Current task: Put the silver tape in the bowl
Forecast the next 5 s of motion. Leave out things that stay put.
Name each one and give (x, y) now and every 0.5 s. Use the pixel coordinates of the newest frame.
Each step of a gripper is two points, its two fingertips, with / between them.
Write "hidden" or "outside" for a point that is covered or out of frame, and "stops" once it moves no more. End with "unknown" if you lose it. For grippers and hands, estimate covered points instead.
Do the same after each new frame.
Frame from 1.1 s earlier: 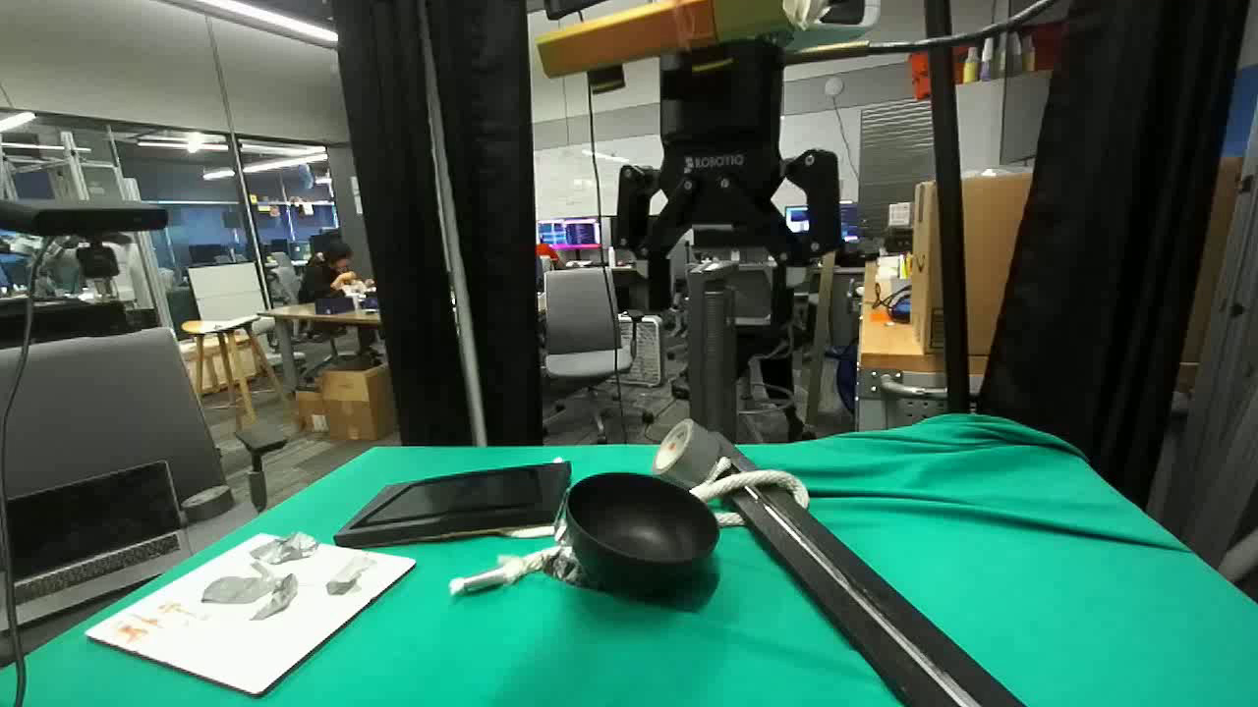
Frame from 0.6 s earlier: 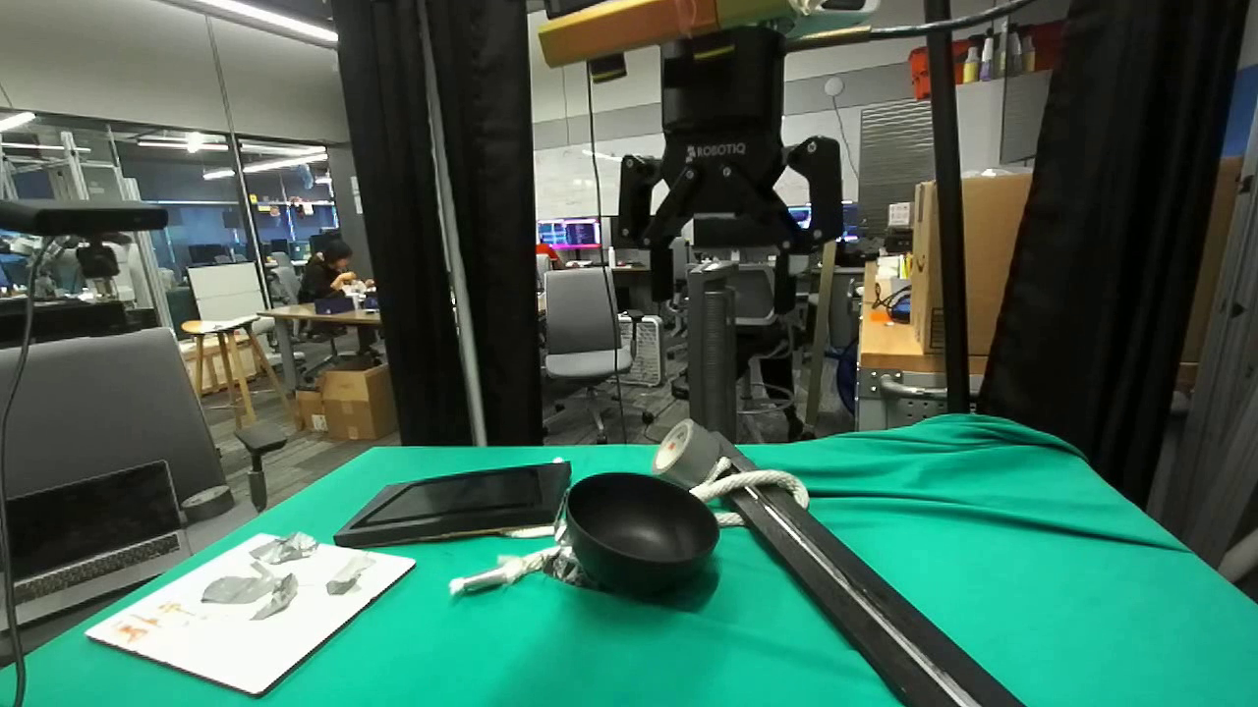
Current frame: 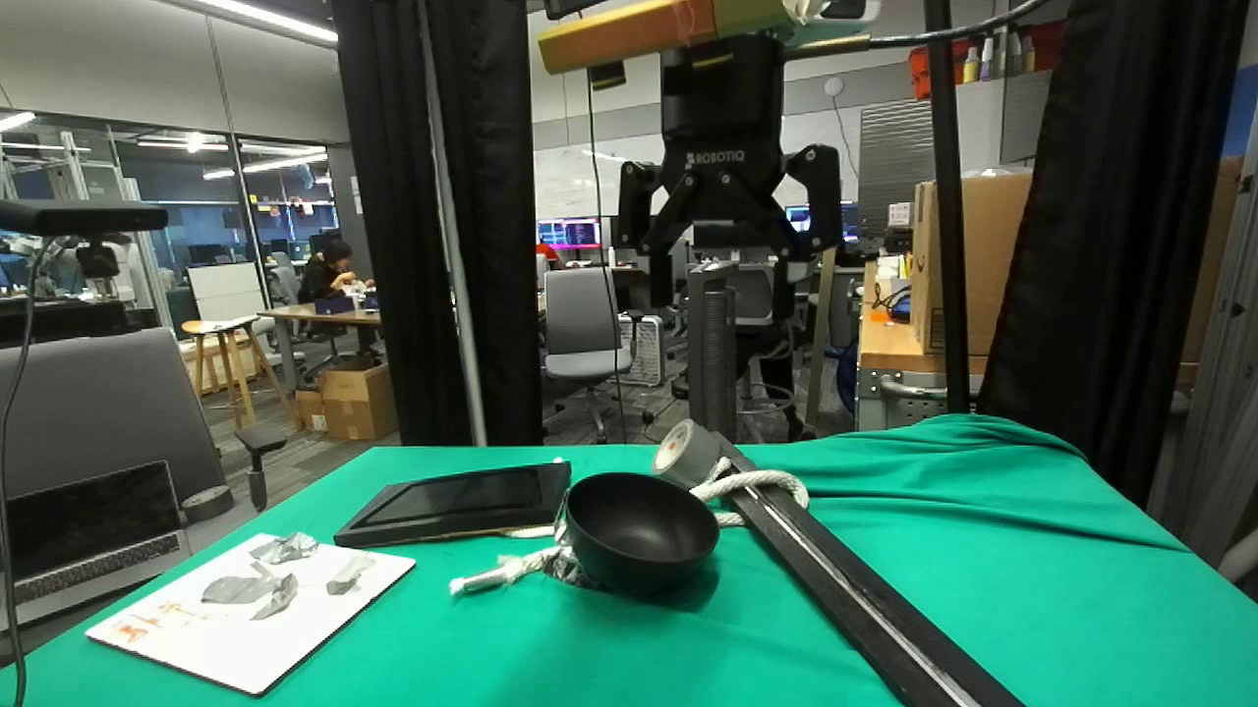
gripper: (784, 318)/(670, 309) (763, 288)/(659, 284) (668, 235)/(598, 243) (652, 239)/(598, 255) (672, 315)/(623, 328) (698, 346)/(655, 352) (679, 374)/(640, 372) (672, 393)/(633, 398) (677, 419)/(641, 427) (705, 422)/(671, 427) (735, 434)/(700, 436)

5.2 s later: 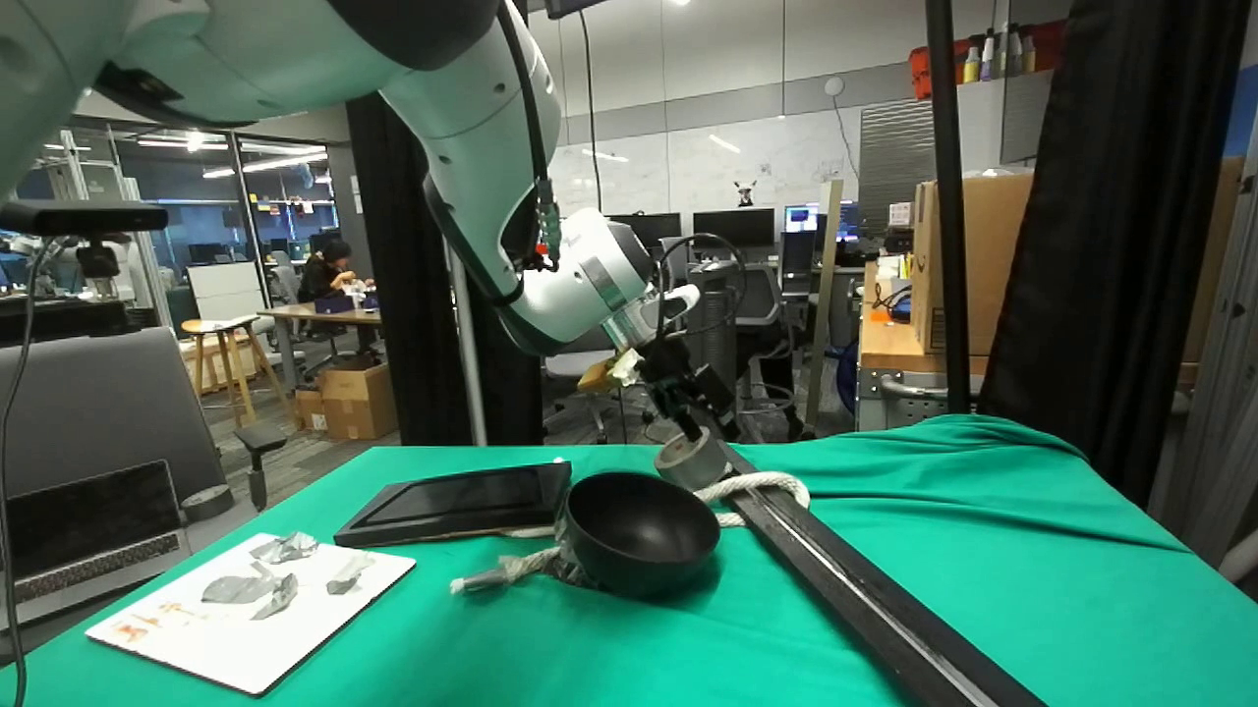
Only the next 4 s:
silver tape roll: (692, 460) (688, 461) (688, 462) (692, 451) (689, 427) (668, 459) (648, 492) (633, 521) (645, 531)
long black bar with silver stripe: (863, 593) (852, 591) (842, 588) stops
gripper: (734, 436)/(699, 438) (731, 452)/(698, 453) (722, 462)/(711, 462) (720, 457)/(714, 457) (727, 418)/(721, 419) (734, 433)/(727, 434) (667, 468)/(660, 467) (648, 473)/(630, 470) (648, 473)/(630, 470)

